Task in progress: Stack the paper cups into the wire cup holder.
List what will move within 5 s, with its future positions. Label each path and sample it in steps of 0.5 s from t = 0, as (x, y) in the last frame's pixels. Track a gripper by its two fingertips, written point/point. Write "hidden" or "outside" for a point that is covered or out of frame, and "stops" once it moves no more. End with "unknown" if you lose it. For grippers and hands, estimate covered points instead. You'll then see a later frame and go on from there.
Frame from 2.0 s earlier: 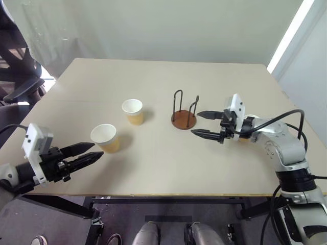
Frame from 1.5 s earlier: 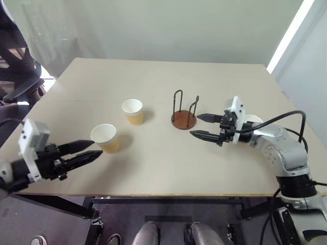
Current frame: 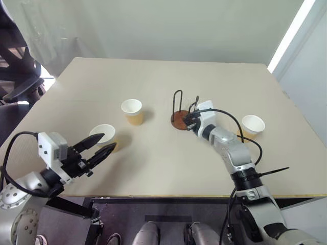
wire cup holder with wooden base: (184, 113) (174, 134) (174, 153) (174, 152) (174, 152) (175, 153) (175, 153) (175, 153) (175, 153) (173, 153) (171, 152)
yellow and white paper cup: (250, 129) (251, 129) (249, 130) (250, 130) (251, 131) (253, 132) (254, 132) (252, 131) (249, 130) (229, 117) (189, 104)
left gripper: (105, 134)/(117, 143) (107, 136)/(117, 145) (106, 138)/(116, 147) (107, 138)/(117, 148) (105, 139)/(114, 148) (109, 142)/(118, 151) (117, 148)/(125, 158) (117, 149)/(125, 160) (117, 147)/(125, 158) (112, 126)/(120, 139) (111, 141)/(120, 153)
right gripper: (186, 116)/(183, 119) (182, 136)/(180, 139) (184, 154)/(182, 157) (184, 153)/(183, 157) (190, 147)/(184, 169) (221, 137)/(218, 159) (249, 124)/(245, 145) (249, 127)/(246, 147) (248, 130)/(244, 139) (234, 117)/(228, 126) (199, 104)/(190, 117)

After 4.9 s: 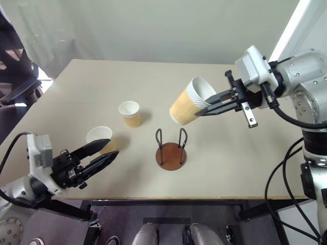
yellow and white paper cup: (193, 101) (172, 115) (172, 126) (172, 137) (173, 146) (172, 145) (172, 146) (173, 145) (174, 144) (176, 144) (179, 143)
yellow and white paper cup: (102, 141) (103, 140) (103, 140) (103, 140) (103, 140) (102, 140) (100, 140) (101, 140) (102, 139) (105, 138) (120, 121)
yellow and white paper cup: (130, 114) (131, 113) (131, 113) (131, 113) (131, 113) (130, 113) (129, 113) (131, 112) (132, 111) (134, 111) (138, 110)
left gripper: (110, 140)/(119, 151) (112, 148)/(123, 158) (112, 149)/(122, 159) (111, 150)/(122, 161) (111, 152)/(122, 162) (106, 134)/(114, 145) (103, 130)/(108, 143) (104, 133)/(111, 147) (106, 136)/(113, 151) (111, 135)/(117, 146) (120, 119)/(126, 128)
right gripper: (204, 101)/(195, 114) (178, 116)/(172, 127) (176, 123)/(174, 134) (173, 129)/(175, 141) (170, 131)/(177, 150) (183, 107)/(186, 127) (190, 100)/(191, 120) (192, 102)/(193, 122) (194, 104)/(194, 124) (220, 114)/(220, 133) (230, 121)/(227, 139)

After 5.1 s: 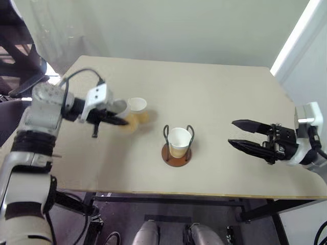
wire cup holder with wooden base: (177, 149) (181, 151) (186, 152) (186, 153) stops
yellow and white paper cup: (179, 142) (184, 144) (189, 145) (189, 146) (189, 147) (190, 148) stops
yellow and white paper cup: (123, 116) (188, 99) (196, 116) (194, 120) (194, 121) (193, 122) (190, 125) (192, 130) (191, 136) (190, 145) (191, 145)
yellow and white paper cup: (138, 110) (141, 111) (146, 111) stops
left gripper: (122, 115)/(129, 124) (183, 95)/(191, 112) (192, 112)/(196, 128) (190, 116)/(194, 132) (189, 117)/(193, 133) (188, 118)/(192, 134) (185, 121)/(189, 137) (187, 126)/(190, 142) (195, 125)/(191, 141) (187, 112)/(180, 129) (156, 96)/(158, 111)
right gripper: (231, 122)/(228, 140) (232, 129)/(226, 148) (246, 139)/(236, 157) (249, 140)/(238, 157) (251, 142)/(238, 159) (250, 143)/(238, 160) (248, 143)/(235, 159) (247, 142)/(235, 159) (247, 143)/(235, 159) (246, 141)/(234, 157) (244, 139)/(233, 155)

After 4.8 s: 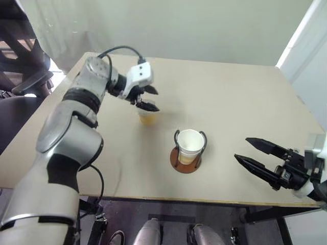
yellow and white paper cup: (148, 112) (148, 112) (148, 113) (149, 111) (188, 76) (190, 94) (193, 113) (195, 127) (194, 134) (194, 141) (191, 141)
left gripper: (158, 94)/(159, 110) (151, 99)/(156, 112) (149, 108)/(152, 122) (150, 110)/(154, 118) (184, 73)/(193, 89) (187, 92)/(193, 108) (189, 110)/(193, 127) (193, 123)/(193, 139) (200, 126)/(192, 143) (207, 130)/(191, 147) (177, 116)/(171, 132)
right gripper: (245, 139)/(234, 155) (242, 139)/(232, 156) (242, 140)/(232, 156) (247, 141)/(238, 158) (265, 142)/(253, 159) (267, 144)/(255, 162) (270, 147)/(256, 164) (271, 148)/(256, 166) (270, 148)/(255, 165) (269, 148)/(253, 165) (257, 137)/(245, 153)

